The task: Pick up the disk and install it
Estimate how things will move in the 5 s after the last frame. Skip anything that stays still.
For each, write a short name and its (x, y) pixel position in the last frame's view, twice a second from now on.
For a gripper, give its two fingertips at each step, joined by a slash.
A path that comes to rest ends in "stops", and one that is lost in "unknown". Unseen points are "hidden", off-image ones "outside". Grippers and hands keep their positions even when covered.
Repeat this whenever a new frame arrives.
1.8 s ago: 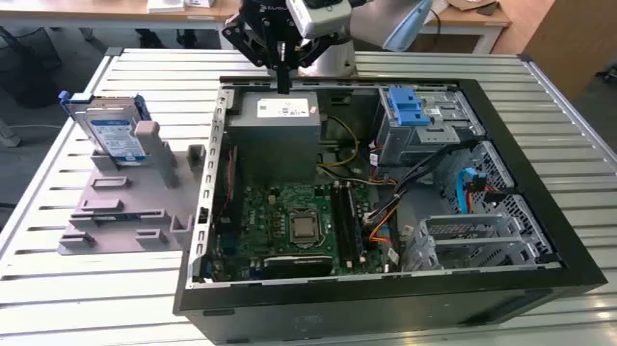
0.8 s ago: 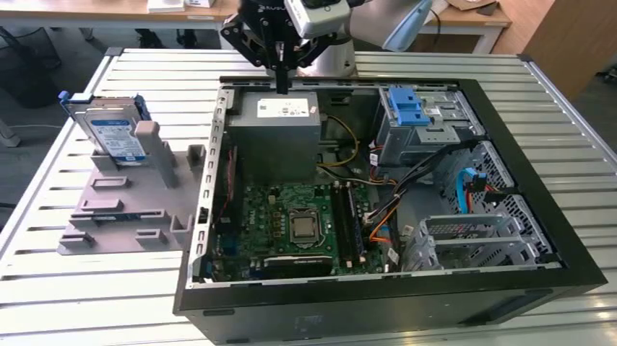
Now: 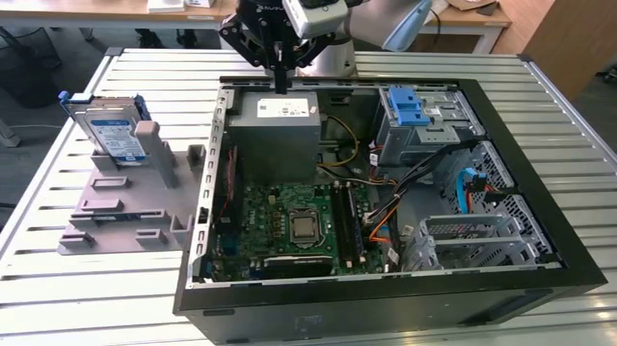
black robot gripper: (279, 92)/(284, 92) (276, 92)/(282, 92) (274, 92)/(279, 92) (271, 92)/(277, 92) (269, 92)/(274, 92) (267, 92)/(272, 92) (265, 92)/(271, 92) (264, 92)/(270, 92) stops

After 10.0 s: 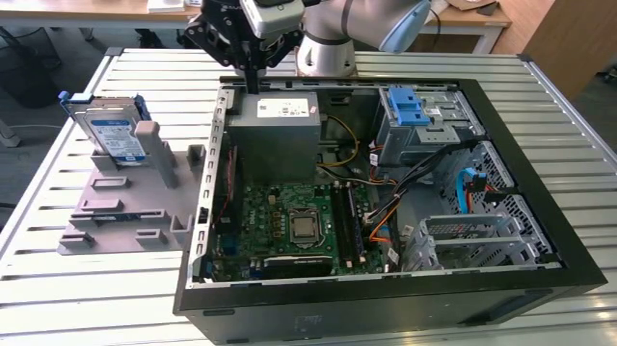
black robot gripper: (250, 92)/(255, 92) (249, 92)/(255, 92) (248, 92)/(254, 92) (247, 92)/(253, 92) (247, 92)/(252, 92) (246, 92)/(252, 92) (243, 92)/(249, 92) (240, 92)/(246, 92) (238, 92)/(244, 92) stops

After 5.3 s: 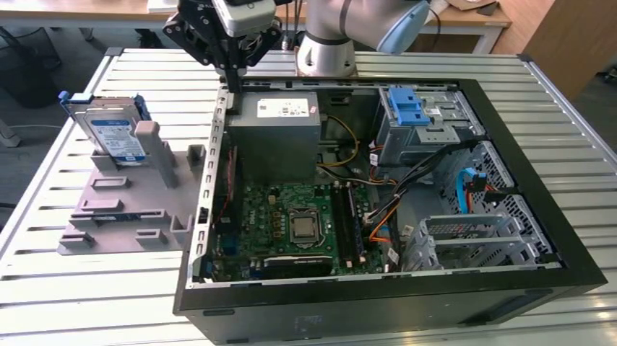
black robot gripper: (232, 92)/(238, 92) (229, 92)/(235, 92) (226, 92)/(232, 92) (223, 91)/(229, 91) (219, 91)/(226, 91) (216, 91)/(222, 91) (212, 91)/(219, 91) (209, 91)/(216, 91) (206, 91)/(212, 91) (202, 91)/(209, 91) (198, 90)/(205, 90)

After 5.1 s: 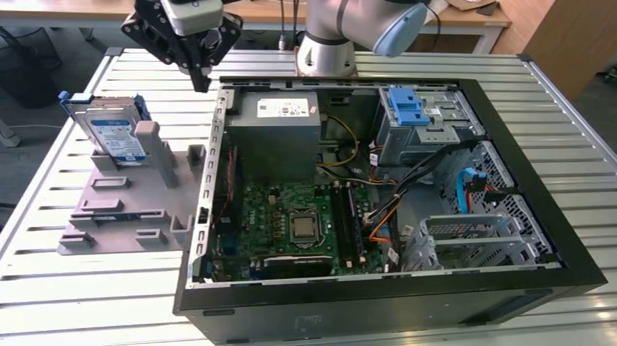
black robot gripper: (198, 90)/(204, 90) (196, 90)/(203, 90) (194, 90)/(201, 90) (192, 90)/(199, 90) (192, 90)/(199, 90) (192, 90)/(199, 90) (191, 90)/(197, 90) (188, 89)/(195, 89) (185, 88)/(192, 88) (180, 87)/(187, 87) (176, 86)/(183, 86)

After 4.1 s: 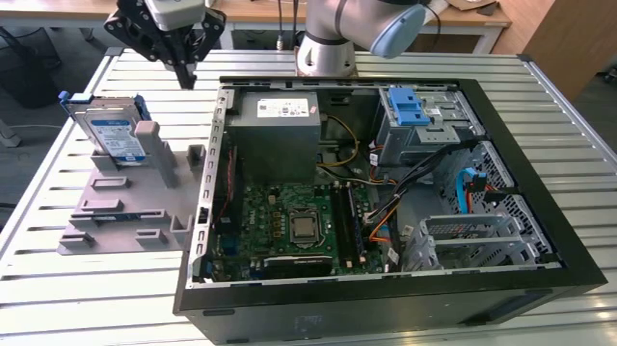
black robot gripper: (184, 87)/(191, 87) (180, 86)/(186, 86) (175, 85)/(182, 85) (170, 84)/(177, 84) (166, 83)/(173, 83) (160, 82)/(167, 82) (155, 80)/(162, 80) (151, 79)/(158, 79) (148, 79)/(154, 79) stops

